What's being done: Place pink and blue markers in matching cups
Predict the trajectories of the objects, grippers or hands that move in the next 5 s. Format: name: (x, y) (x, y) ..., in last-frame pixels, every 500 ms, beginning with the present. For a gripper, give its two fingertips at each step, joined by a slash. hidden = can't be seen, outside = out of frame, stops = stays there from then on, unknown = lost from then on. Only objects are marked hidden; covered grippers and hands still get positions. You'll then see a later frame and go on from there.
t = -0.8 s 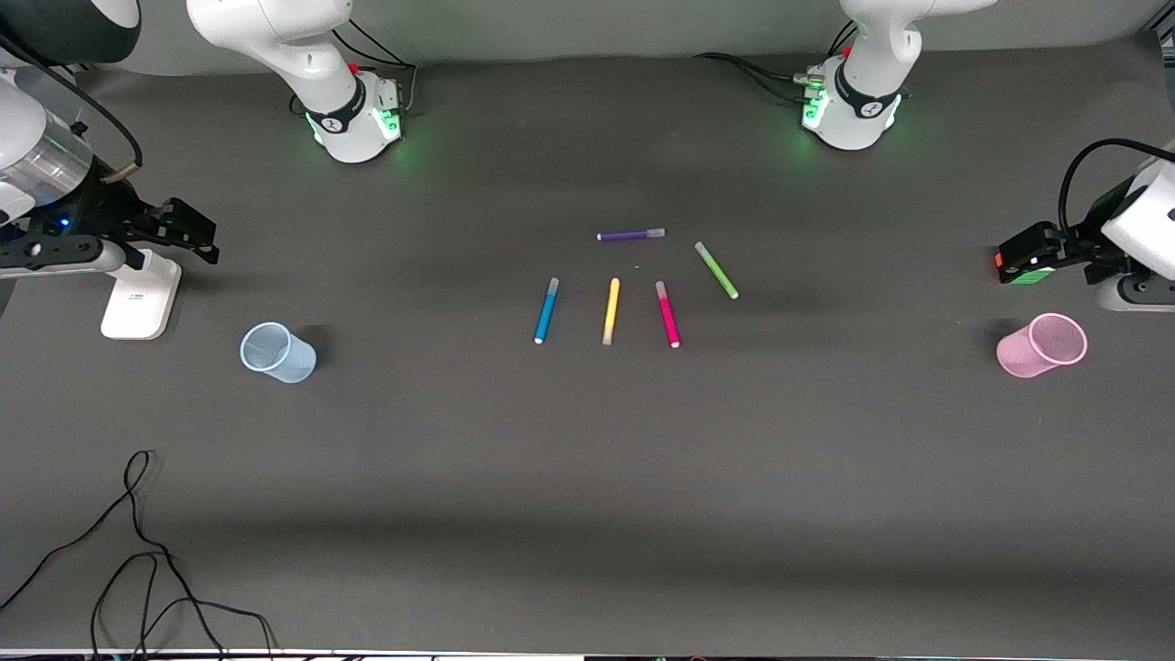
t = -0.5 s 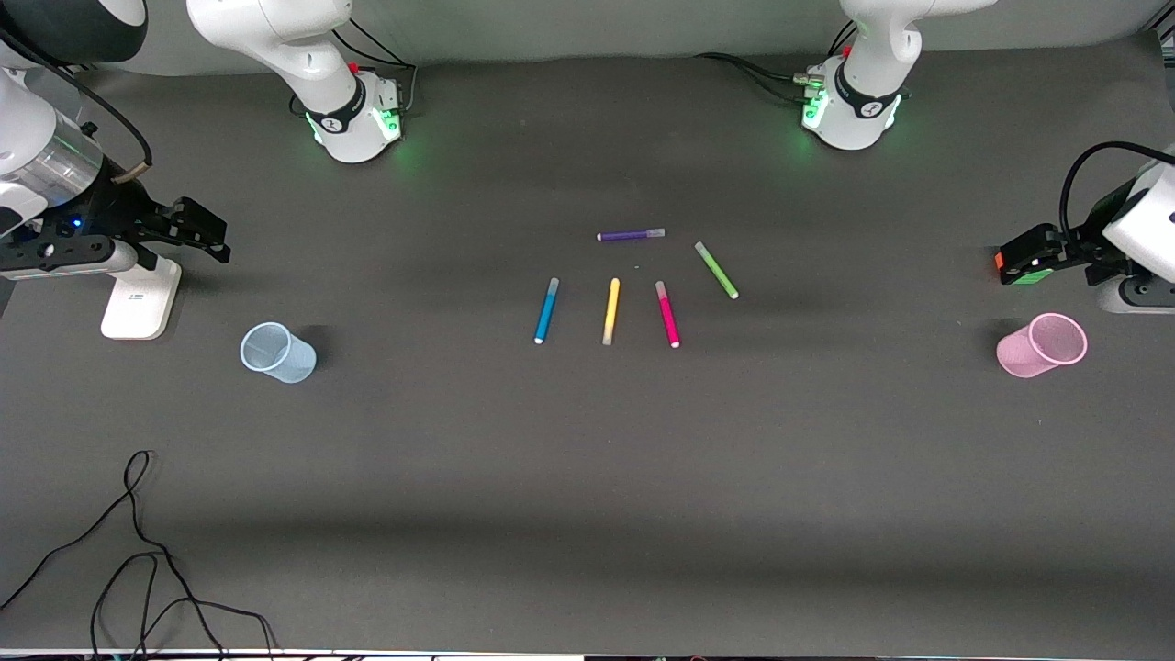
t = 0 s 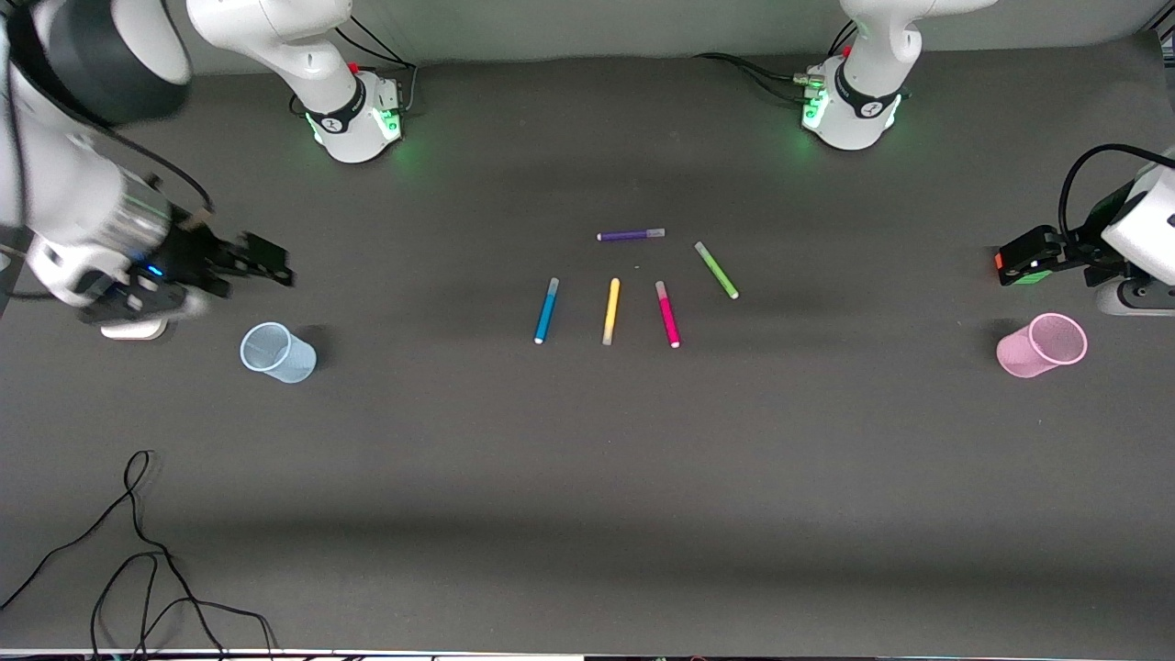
blue marker: (545, 310) (545, 310) (545, 310) (545, 310) (545, 310) (548, 312) (531, 323) (434, 343) (280, 375) (242, 368) (257, 361)
robot's left gripper: (1005, 278)/(1084, 279) (1012, 279)/(1090, 279) (1004, 285)/(1081, 285) (987, 279)/(1060, 279) (918, 288)/(979, 287) (790, 305)/(845, 296) (702, 334)/(748, 321) (647, 334)/(688, 321) (646, 321)/(686, 315) (660, 322)/(676, 320) (668, 324)/(677, 323)
robot's right gripper: (233, 292)/(292, 281) (391, 327)/(448, 318) (472, 317)/(526, 317) (507, 320)/(555, 323) (528, 321)/(565, 327) (541, 327)/(556, 330) (529, 338)/(541, 341) (425, 363)/(439, 365) (261, 396)/(278, 395) (216, 391)/(232, 389) (245, 372)/(260, 370)

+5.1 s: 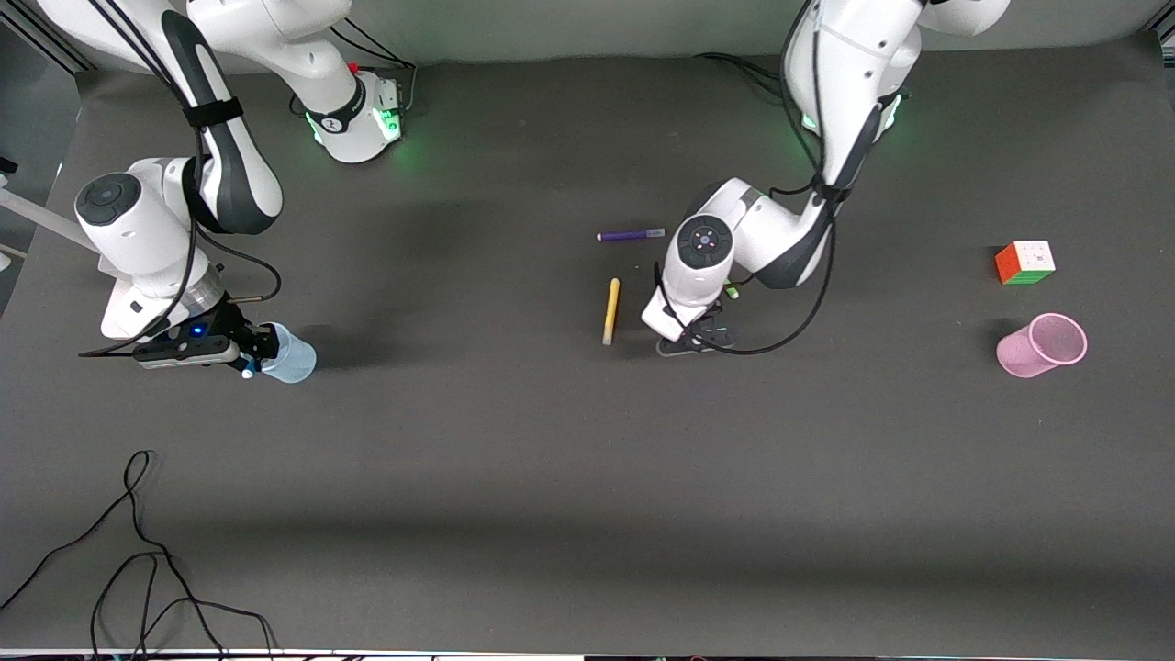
pink marker: hidden hidden hidden (1018, 316) (1067, 321) (1061, 337) (1048, 346) (1035, 351) stops
robot's left gripper: (673, 324)/(682, 323) (767, 314)/(778, 314) (902, 310)/(913, 314) (1022, 310)/(1033, 318) (1048, 319)/(1054, 329) (1036, 340)/(1042, 349) (1036, 342)/(1048, 360) (1051, 333)/(1090, 381) (1059, 307)/(1114, 352) (985, 285)/(1055, 300) (943, 274)/(1017, 277)
robot's right gripper: (246, 371)/(261, 370) (231, 371)/(273, 366) (213, 367)/(269, 361) (194, 348)/(257, 336) (137, 292)/(208, 279) (150, 285)/(219, 274) (153, 282)/(222, 273) (148, 282)/(218, 272) (149, 281)/(220, 271) (158, 267)/(226, 260) (159, 263)/(228, 257)

